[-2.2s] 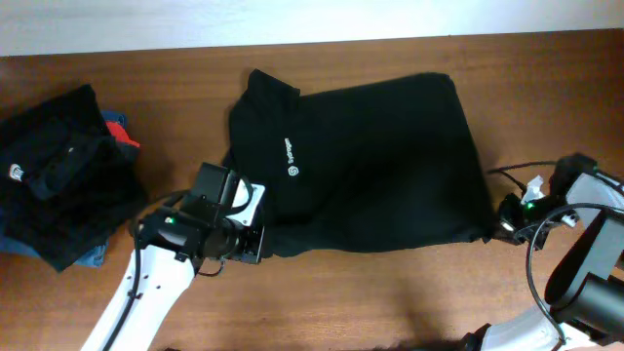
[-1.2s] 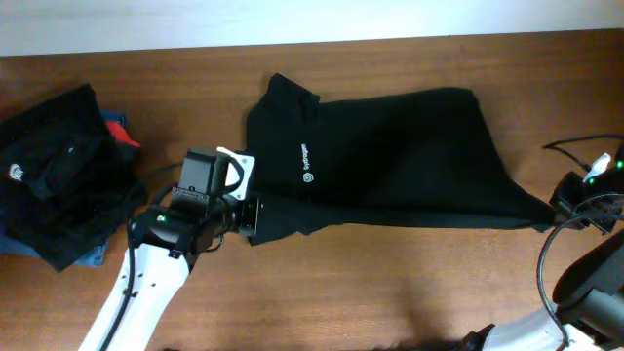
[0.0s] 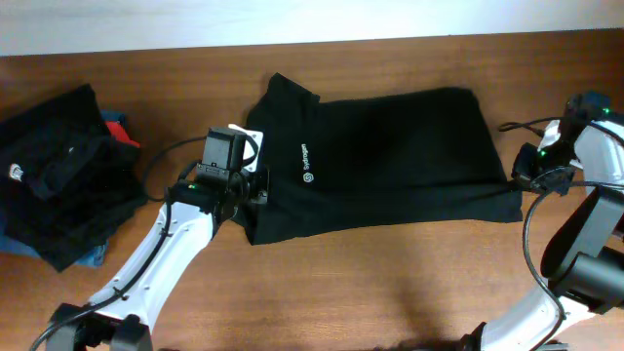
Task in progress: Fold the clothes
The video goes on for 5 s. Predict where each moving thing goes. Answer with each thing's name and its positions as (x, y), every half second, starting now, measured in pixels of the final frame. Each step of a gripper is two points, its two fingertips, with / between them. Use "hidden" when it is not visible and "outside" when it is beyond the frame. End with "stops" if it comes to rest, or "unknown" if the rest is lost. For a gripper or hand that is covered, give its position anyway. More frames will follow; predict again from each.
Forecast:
black shirt with white lettering: (370, 163) (369, 163) (368, 163) (368, 163) (365, 162) (352, 160) (346, 160) stops
robot's left gripper: (258, 174)/(262, 175) (253, 167)/(257, 168) (247, 154)/(251, 154) (218, 174)/(223, 174) (233, 177)/(238, 177) (208, 168)/(212, 166) (204, 170)/(218, 166) (205, 184)/(216, 181) (219, 191)/(230, 189) (225, 195)/(225, 195) (225, 195)/(225, 195)
robot's right gripper: (517, 186)/(519, 187) (505, 178)/(507, 178) (506, 174)/(508, 174) (499, 172)/(515, 178) (498, 177)/(514, 183) (498, 178)/(514, 185) (497, 179)/(514, 186) (497, 179)/(514, 186) (497, 179)/(514, 187) (493, 183)/(507, 189) (468, 197)/(483, 202)

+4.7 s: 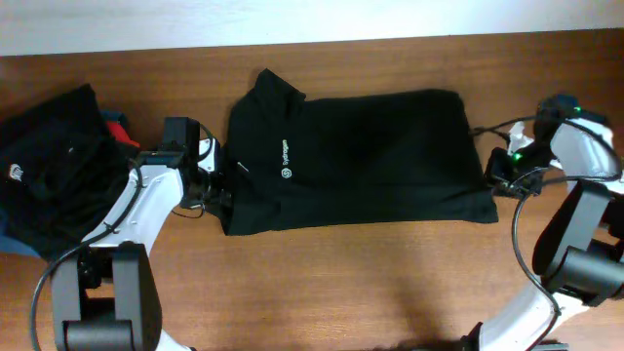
robot's left gripper: (225, 195)/(225, 195) (225, 195)/(225, 195) (225, 195)/(225, 195) (225, 197)/(225, 197) (225, 197)/(225, 197) (225, 197)/(225, 197) (225, 197)/(225, 197) (225, 197)/(225, 197) (225, 197)/(225, 197) (208, 195)/(208, 195) (187, 193)/(187, 193)
robot's right gripper: (480, 187)/(494, 192) (472, 203)/(487, 207) (479, 209)/(497, 214) (479, 212)/(497, 216) (478, 217)/(494, 221) (483, 215)/(488, 216) (490, 195)/(490, 195) (483, 177)/(492, 180) (473, 195)/(476, 196) stops

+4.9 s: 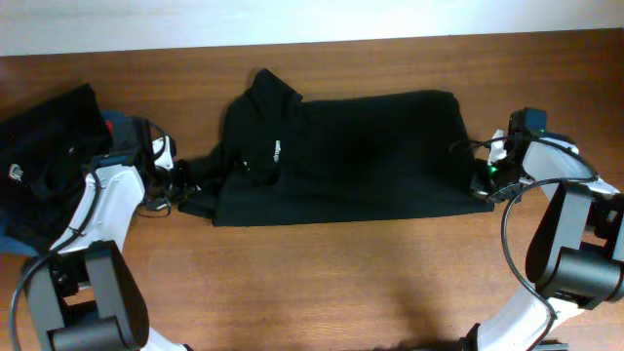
robot's left gripper: (190, 192)/(190, 192) (171, 200)/(173, 199) (173, 192)/(184, 186) (190, 107)/(209, 106) (250, 72)/(271, 74) (254, 87)/(266, 88) (250, 75)/(260, 75) (258, 84)/(262, 85) (254, 80)/(254, 80) (263, 86)/(263, 86) (267, 87)/(267, 87)
robot's right gripper: (473, 195)/(476, 196) (471, 195)/(475, 196) (471, 195)/(475, 196) (484, 114)/(515, 123) (465, 95)/(501, 99) (468, 108)/(487, 110) (465, 107)/(486, 109) (464, 109)/(485, 112) (463, 89)/(486, 90) (430, 87)/(453, 86) (438, 92)/(438, 92)

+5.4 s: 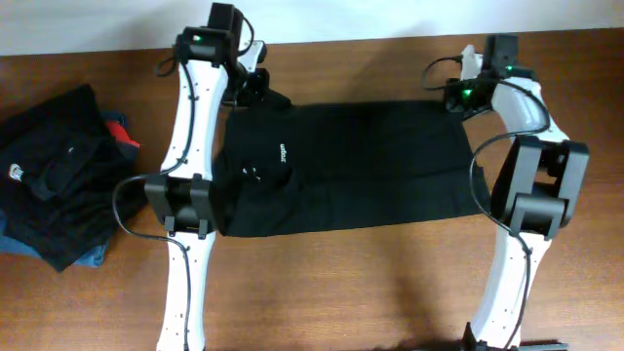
black shirt with white lettering: (338, 167) (341, 171) (340, 170) (337, 168) (337, 172) (340, 184) stops
robot's left gripper: (263, 101)/(263, 101) (256, 104)/(256, 104) (260, 101)/(260, 101) (244, 93)/(244, 93) (241, 105)/(241, 105) (237, 151)/(237, 151) (240, 173)/(240, 173) (238, 191)/(238, 191) stops
robot's right gripper: (447, 102)/(447, 102) (465, 111)/(465, 111) (465, 103)/(468, 104) (462, 114)/(463, 114) (464, 119)/(464, 119) (466, 135)/(467, 135) (463, 161)/(467, 162) (464, 169)/(471, 171) (468, 179)/(486, 183) (460, 167)/(465, 168) (466, 152)/(466, 152)

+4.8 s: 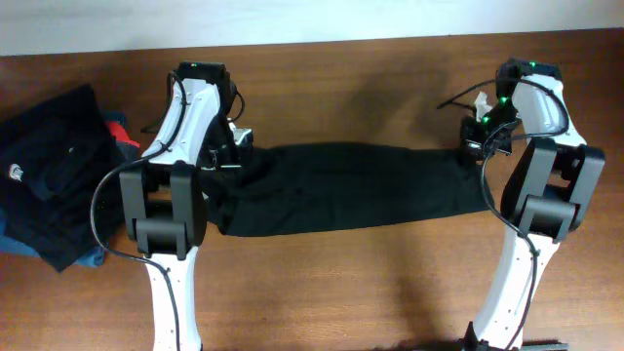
robot's left gripper: (238, 191)/(238, 191) (238, 191)/(238, 191) (238, 191)/(238, 191) (238, 191)/(238, 191) (238, 191)/(238, 191) (238, 191)/(238, 191) (238, 191)/(238, 191) (238, 191)/(238, 191) (237, 192)/(239, 192) (234, 204)/(244, 204) (287, 148)/(287, 148)
robot's right gripper: (462, 161)/(463, 161) (483, 152)/(483, 152) (481, 133)/(488, 137) (451, 152)/(462, 154) (456, 163)/(470, 165) (464, 159)/(464, 159) (488, 147)/(493, 149) (485, 143)/(491, 145) (445, 165)/(451, 166) (443, 173)/(449, 174) (443, 173)/(449, 174)

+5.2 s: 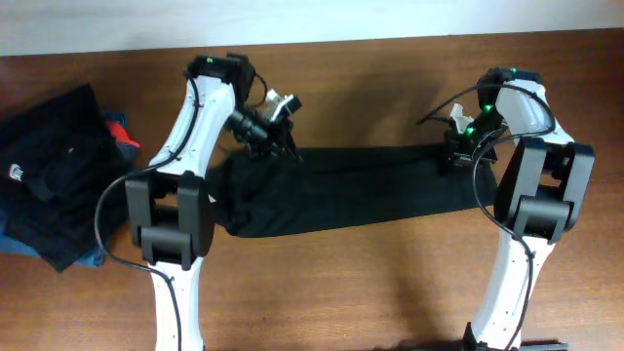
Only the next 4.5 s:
robot's left gripper: (303, 164)/(303, 164) (266, 200)/(267, 199) (246, 200)/(247, 199) (195, 198)/(206, 195) (183, 213)/(202, 205) (222, 193)/(222, 193) (232, 181)/(232, 181) (232, 181)/(236, 180) (238, 187)/(244, 184) (244, 198)/(244, 198)

